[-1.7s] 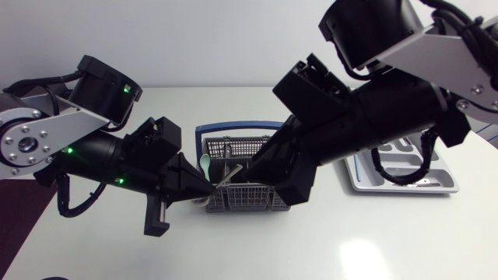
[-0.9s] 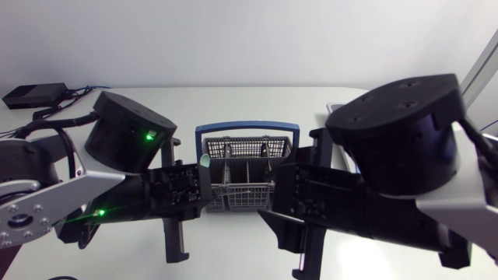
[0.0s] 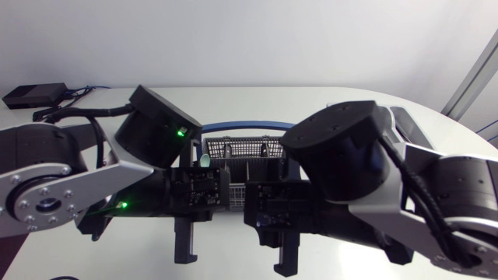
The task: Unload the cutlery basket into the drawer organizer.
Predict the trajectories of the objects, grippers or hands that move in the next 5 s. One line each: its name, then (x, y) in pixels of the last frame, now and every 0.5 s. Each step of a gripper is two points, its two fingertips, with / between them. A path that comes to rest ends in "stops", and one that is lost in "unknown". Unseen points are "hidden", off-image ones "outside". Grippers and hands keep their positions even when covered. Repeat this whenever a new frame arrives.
metal teaspoon: hidden hidden (232, 187) (233, 187) hidden hidden hidden hidden hidden hidden (294, 138)
robot's left gripper: (225, 200)/(225, 201) (232, 199)/(232, 199) (236, 200)/(236, 200) (237, 200)/(237, 200) (237, 204)/(237, 204) (242, 203)/(242, 203) (243, 205)/(243, 205) (245, 204)/(245, 204) (242, 180)/(243, 198) (230, 116)/(244, 137) (245, 130)/(259, 148)
robot's right gripper: (245, 212)/(247, 186) (245, 201)/(246, 191) (256, 200)/(256, 199) (260, 204)/(263, 184) (261, 214)/(264, 186) (253, 213)/(255, 196) (251, 208)/(252, 200) (252, 205)/(253, 205) (263, 205)/(263, 205) (299, 150)/(299, 150) (306, 145)/(306, 145)

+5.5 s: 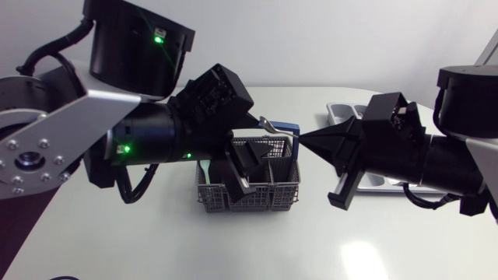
metal teaspoon: (291, 135) (281, 111) (257, 95) (241, 93) (227, 92) (223, 91) (220, 88) (219, 73) (229, 83) (237, 90) (241, 92)
robot's left gripper: (259, 122)/(275, 149) (243, 110)/(262, 124) (231, 100)/(244, 98) (231, 98)/(240, 88) (232, 89)/(236, 83) (232, 89)/(233, 87) (232, 91)/(232, 91) (226, 70)/(226, 70) (237, 83)/(237, 83) (245, 91)/(245, 91) (248, 92)/(248, 92)
robot's right gripper: (297, 138)/(297, 138) (286, 116)/(286, 116) (260, 99)/(260, 99) (239, 95)/(239, 95) (232, 95)/(232, 95) (230, 100)/(230, 100) (227, 105)/(228, 104) (218, 133)/(235, 114) (239, 128)/(255, 114) (233, 115)/(249, 104) (230, 116)/(235, 113)

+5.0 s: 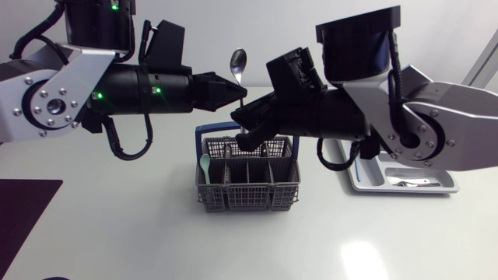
metal teaspoon: (241, 92) (246, 98) (277, 106) (340, 124) (405, 157) (427, 171) (423, 179) (418, 183) (416, 184) (416, 184) hidden
robot's left gripper: (248, 92)/(248, 92) (249, 94)/(254, 95) (233, 102)/(248, 107) (215, 122)/(231, 134) (201, 126)/(217, 139) (199, 134)/(215, 149) (188, 144)/(203, 159) (179, 145)/(194, 161) (186, 160)/(200, 176) (190, 159)/(203, 176) (200, 152)/(211, 165)
robot's right gripper: (230, 116)/(235, 113) (235, 115)/(235, 115) (261, 118)/(261, 118) (353, 138)/(353, 138) (406, 176)/(406, 176) (428, 182)/(428, 182) (428, 179)/(427, 174) (421, 177)/(422, 155) (354, 184)/(360, 155) (288, 194)/(298, 159) (279, 204)/(289, 169)

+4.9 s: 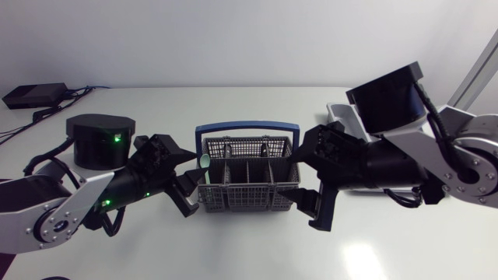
mint green plastic spoon: (207, 174) (207, 174) (207, 174) (208, 174) (209, 173) (211, 172) (212, 172) (212, 172) (206, 158) (201, 134) (201, 128)
robot's left gripper: (199, 154)/(210, 168) (204, 159)/(210, 167) (203, 155)/(209, 162) (202, 156)/(208, 163) (204, 156)/(210, 163) (209, 154)/(214, 160) (213, 152)/(218, 156) (219, 155)/(219, 156) (211, 138)/(211, 138) (197, 101)/(197, 102) (194, 95)/(195, 95)
robot's right gripper: (278, 198)/(288, 164) (281, 210)/(290, 175) (281, 213)/(291, 178) (281, 213)/(291, 178) (281, 213)/(291, 178) (283, 215)/(292, 179) (283, 215)/(292, 180) (283, 218)/(292, 182) (280, 218)/(290, 183) (250, 176)/(270, 145) (209, 147)/(227, 131)

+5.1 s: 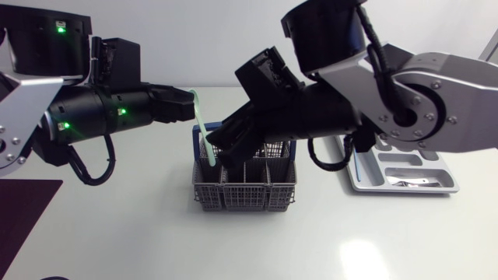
mint green plastic spoon: (202, 128) (204, 129) (204, 131) (206, 126) (209, 122) (218, 130) (278, 143) (374, 176) (418, 177) (422, 175) (418, 179)
robot's left gripper: (194, 96)/(194, 96) (195, 99)/(196, 99) (194, 102)/(195, 102) (194, 99)/(194, 99) (193, 96)/(193, 96) (179, 74)/(189, 72) (163, 85)/(182, 90) (149, 107)/(171, 119) (147, 118)/(172, 132) (147, 120)/(172, 133) (142, 126)/(166, 140)
robot's right gripper: (204, 140)/(222, 125) (193, 124)/(208, 113) (191, 120)/(199, 115) (192, 125)/(201, 119) (198, 122)/(200, 120) (200, 131)/(202, 130) (266, 145)/(267, 143) (367, 181)/(367, 180) (407, 181)/(407, 180) (414, 179)/(413, 175) (409, 166)/(408, 152)

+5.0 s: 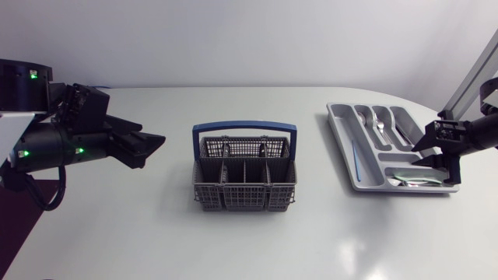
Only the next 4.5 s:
gray cutlery basket with blue handle: (244, 170) (243, 167) (242, 165) (240, 162) stops
robot's left gripper: (142, 126)/(166, 140) (159, 154)/(178, 171) (175, 168)/(193, 185) (179, 162)/(196, 178) (179, 162)/(196, 179) (158, 141)/(182, 160) (150, 143)/(175, 164) (149, 147)/(174, 168) (148, 149)/(174, 171) (126, 143)/(157, 166)
robot's right gripper: (409, 166)/(408, 152) (318, 171)/(320, 156) (287, 179)/(291, 166) (285, 175)/(290, 162) (285, 172)/(291, 158) (299, 170)/(312, 143) (287, 183)/(301, 151) (283, 179)/(298, 149) (285, 186)/(299, 154) (329, 165)/(355, 135)

